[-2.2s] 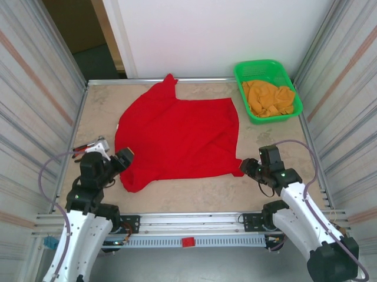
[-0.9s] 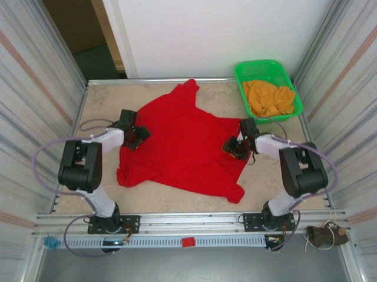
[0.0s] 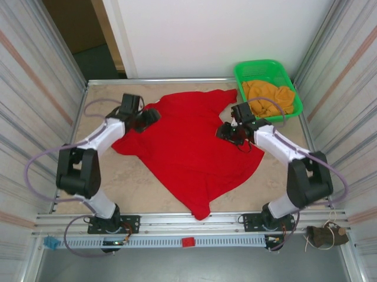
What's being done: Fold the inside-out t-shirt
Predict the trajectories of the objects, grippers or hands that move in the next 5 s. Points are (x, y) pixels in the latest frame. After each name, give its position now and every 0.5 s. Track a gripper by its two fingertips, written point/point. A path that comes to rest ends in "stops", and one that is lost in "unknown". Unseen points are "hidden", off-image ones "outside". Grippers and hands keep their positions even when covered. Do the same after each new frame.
red t-shirt: (190, 147) (190, 147) (180, 145) stops
robot's left gripper: (148, 125)/(158, 118) (143, 127)/(151, 120) (148, 98)/(156, 92) (149, 119)/(158, 112) (168, 141)/(180, 142) (181, 176)/(192, 184) (189, 178)/(189, 178) (188, 169)/(188, 169) (182, 168)/(183, 168) (181, 166)/(181, 166) (178, 169)/(178, 169)
robot's right gripper: (218, 135)/(225, 138) (224, 155)/(231, 158) (199, 167)/(206, 169) (204, 117)/(210, 120) (207, 149)/(215, 152) (223, 159)/(233, 164) (224, 161)/(234, 166) (205, 169)/(217, 175) (193, 170)/(204, 180) (186, 168)/(198, 181) (186, 158)/(196, 171)

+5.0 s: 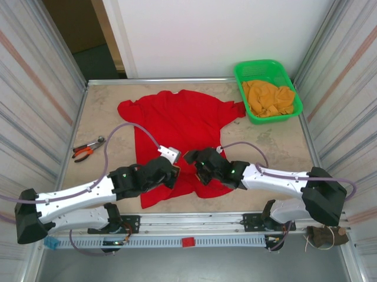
red t-shirt: (180, 144) (180, 144) (179, 144) (180, 142) (184, 138) (185, 137) (185, 137) (184, 138) (184, 138) (185, 139) (185, 142)
robot's left gripper: (178, 169)/(178, 169) (171, 168)/(182, 175) (180, 169)/(194, 179) (185, 167)/(185, 167) (183, 141)/(183, 141) (184, 149)/(184, 149) (184, 155)/(184, 155) (186, 150)/(186, 151) (193, 144)/(193, 145) (194, 141)/(194, 141) (199, 139)/(199, 139)
robot's right gripper: (186, 158)/(196, 172) (189, 160)/(189, 160) (189, 157)/(189, 157) (194, 153)/(194, 153) (208, 154)/(212, 159) (193, 171)/(195, 172) (185, 158)/(186, 158) (172, 172)/(172, 172) (174, 145)/(176, 145) (191, 146)/(197, 149) (163, 142)/(168, 143)

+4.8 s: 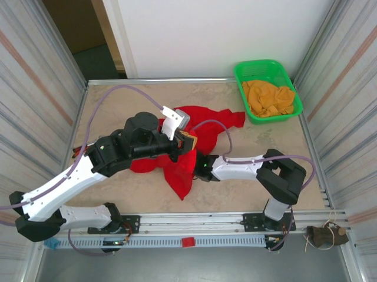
red t-shirt: (186, 142) (184, 141) (182, 141) (180, 140) (178, 140) (180, 147) (187, 134) (182, 143) (177, 140) (193, 132) (213, 131)
robot's left gripper: (197, 140)/(197, 140) (204, 134)/(204, 134) (214, 141)/(214, 141) (211, 136)/(211, 136) (189, 129)/(189, 129) (181, 127)/(181, 127) (147, 126)/(147, 126) (148, 114)/(149, 114) (141, 112)/(141, 112) (139, 128)/(139, 128) (152, 118)/(161, 115)
robot's right gripper: (163, 148)/(168, 149) (165, 133)/(172, 135) (158, 131)/(167, 133) (164, 128)/(177, 132) (169, 132)/(179, 137) (182, 144)/(182, 144) (182, 130)/(182, 130) (180, 153)/(180, 153) (182, 158)/(182, 158) (204, 96)/(204, 96) (208, 76)/(208, 76)

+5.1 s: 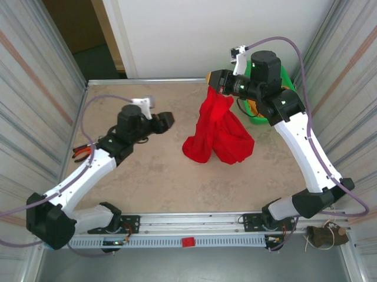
red t-shirt: (218, 132) (204, 136) (203, 132) (208, 133) (214, 142) (215, 141) (212, 139) (205, 136) (197, 133) (199, 136) (184, 135)
robot's left gripper: (164, 116)/(174, 116) (212, 128)/(215, 129) (206, 162)/(216, 169) (159, 116)/(172, 115) (184, 130)/(196, 130) (198, 135)/(208, 135) (188, 106)/(188, 106) (185, 98)/(185, 98) (184, 100)/(184, 100) (172, 100)/(172, 100) (174, 101)/(174, 101)
robot's right gripper: (208, 77)/(208, 77) (203, 85)/(203, 85) (205, 78)/(205, 78) (216, 81)/(216, 81) (219, 89)/(219, 89) (219, 88)/(219, 88) (237, 99)/(237, 99) (212, 111)/(225, 110) (199, 112)/(199, 112) (206, 107)/(206, 107) (181, 123)/(191, 121)

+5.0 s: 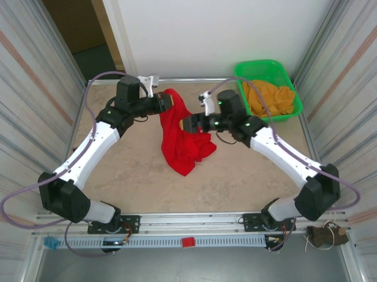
red t-shirt: (184, 135) (187, 130) (187, 130) (181, 131) (191, 132) (205, 134) (210, 136) (213, 131) (201, 127) (188, 126) (184, 129)
robot's left gripper: (174, 101)/(174, 101) (176, 100)/(176, 100) (178, 100)/(178, 100) (181, 99)/(181, 99) (174, 98)/(174, 98) (157, 118)/(168, 116) (186, 125)/(199, 126) (205, 118)/(205, 118) (183, 101)/(183, 101) (181, 93)/(181, 93) (185, 93)/(185, 92)
robot's right gripper: (181, 123)/(191, 120) (197, 111)/(197, 111) (199, 113)/(211, 113) (193, 121)/(197, 121) (201, 116)/(201, 116) (207, 94)/(207, 94) (206, 96)/(206, 96) (215, 91)/(215, 91) (223, 95)/(223, 95) (224, 99)/(231, 103) (185, 115)/(197, 114)

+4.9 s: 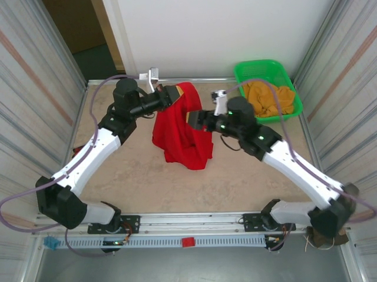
red t-shirt: (184, 129) (184, 127) (220, 136) (210, 131) (208, 130) (210, 140) (209, 138) (210, 136) (205, 139) (202, 144) (202, 144)
robot's left gripper: (183, 92)/(183, 92) (177, 93)/(177, 93) (164, 107)/(171, 104) (182, 116)/(191, 116) (189, 102)/(189, 102) (174, 98)/(180, 97) (193, 120)/(202, 117) (198, 112)/(198, 112) (177, 95)/(177, 95) (175, 103)/(175, 103) (178, 101)/(178, 101)
robot's right gripper: (189, 114)/(201, 113) (205, 102)/(205, 102) (215, 92)/(215, 92) (213, 90)/(213, 90) (217, 92)/(217, 92) (218, 103)/(218, 103) (213, 102)/(213, 102) (224, 100)/(224, 100) (220, 119)/(220, 119) (205, 130)/(215, 128) (189, 127)/(195, 125)

